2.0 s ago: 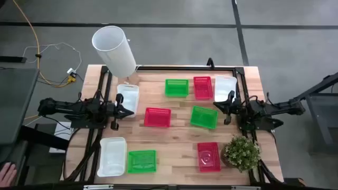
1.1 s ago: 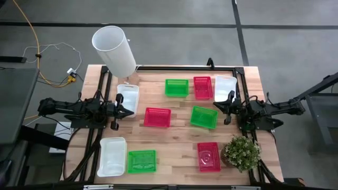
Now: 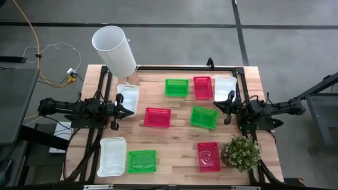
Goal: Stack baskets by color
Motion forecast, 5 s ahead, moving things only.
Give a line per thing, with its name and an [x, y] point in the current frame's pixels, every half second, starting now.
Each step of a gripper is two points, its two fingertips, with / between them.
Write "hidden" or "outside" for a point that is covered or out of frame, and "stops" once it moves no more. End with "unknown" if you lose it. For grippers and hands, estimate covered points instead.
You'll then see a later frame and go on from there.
robot's left gripper: [133, 114]/[133, 114] [133, 114]/[133, 114] [133, 114]/[133, 114] [129, 108]/[129, 108] [140, 100]/[140, 103] [138, 99]/[138, 104] [138, 101]/[137, 106] stops
robot's right gripper: [213, 103]/[213, 103] [233, 93]/[233, 93] [214, 89]/[214, 89] [211, 91]/[211, 91] [211, 91]/[211, 91] [210, 92]/[211, 90] [202, 101]/[204, 94] [201, 118]/[202, 111] [201, 129]/[201, 123] [201, 127]/[202, 121] [201, 126]/[202, 123]

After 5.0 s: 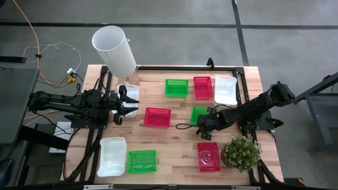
green plastic basket: [203, 117] [189, 110] [180, 85] [179, 84] [179, 83] [178, 84] [178, 86] [177, 88] [177, 90] stops
robot's right gripper: [201, 126]/[202, 123] [187, 118]/[187, 117] [178, 95]/[178, 95] [174, 92]/[174, 92] [175, 93]/[175, 93] [178, 93]/[178, 93] [178, 97]/[178, 97] [178, 97]/[178, 97] [179, 97]/[179, 97] [181, 97]/[180, 91] [189, 103]/[188, 98]

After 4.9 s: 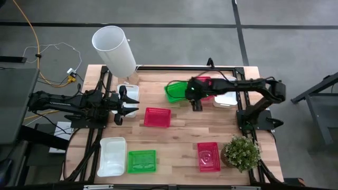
green plastic basket: [142, 161] [142, 161] [142, 161] [142, 161] [142, 161] [142, 161] [145, 152] [149, 136] [154, 120] [155, 112] [162, 103]
robot's left gripper: [139, 103]/[139, 108] [139, 103]/[139, 108] [139, 103]/[139, 108] [147, 123]/[144, 131] [144, 147]/[142, 156] [144, 147]/[142, 156] [144, 149]/[144, 149] [149, 122]/[149, 122] [154, 104]/[154, 104] [152, 102]/[152, 102] [155, 94]/[155, 94]
robot's right gripper: [189, 102]/[189, 96] [184, 105]/[184, 102] [184, 106]/[184, 106] [184, 106]/[184, 106] [184, 111]/[184, 111] stops

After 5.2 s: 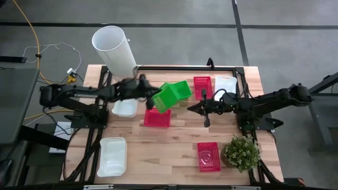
green plastic basket: [166, 98] [175, 87] [174, 88] [175, 89] [175, 89] [175, 89] [171, 83] [172, 87] [173, 89] stops
robot's left gripper: [162, 88]/[162, 88] [172, 79]/[172, 79] [171, 81]/[171, 81] [170, 79]/[171, 83] [173, 76]/[174, 79] [172, 78]/[172, 78] [172, 81]/[172, 81] [172, 75]/[172, 75] [172, 79]/[172, 79] [175, 86]/[175, 86] [153, 97]/[153, 97]

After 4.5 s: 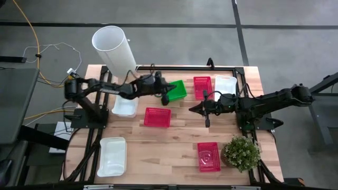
robot's left gripper: [175, 86]/[175, 86] [153, 97]/[153, 97] [138, 99]/[138, 99] [137, 98]/[137, 98] [137, 98]/[137, 98] [139, 98]/[139, 98] [144, 99]/[144, 99] [156, 104]/[156, 107] [159, 102]/[160, 109] [157, 106]/[158, 111] [159, 103]/[159, 108]

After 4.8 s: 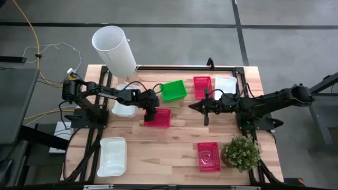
red plastic basket: [203, 88] [203, 88] [203, 88] [203, 88] [203, 88] [203, 88] [204, 88] [199, 82] [189, 79] [181, 95] [170, 107]
robot's left gripper: [158, 106]/[158, 111] [158, 95]/[158, 102] [138, 92]/[138, 98] [129, 95]/[129, 95] stops
robot's right gripper: [188, 106]/[188, 106] [189, 104]/[189, 104] [189, 102]/[189, 102] [190, 92]/[190, 92] [193, 85]/[198, 82] [192, 88]/[198, 86] [194, 88]/[196, 87] [193, 83]/[193, 83] [185, 87]/[185, 87] [181, 114]/[181, 114] [169, 119]/[169, 119]

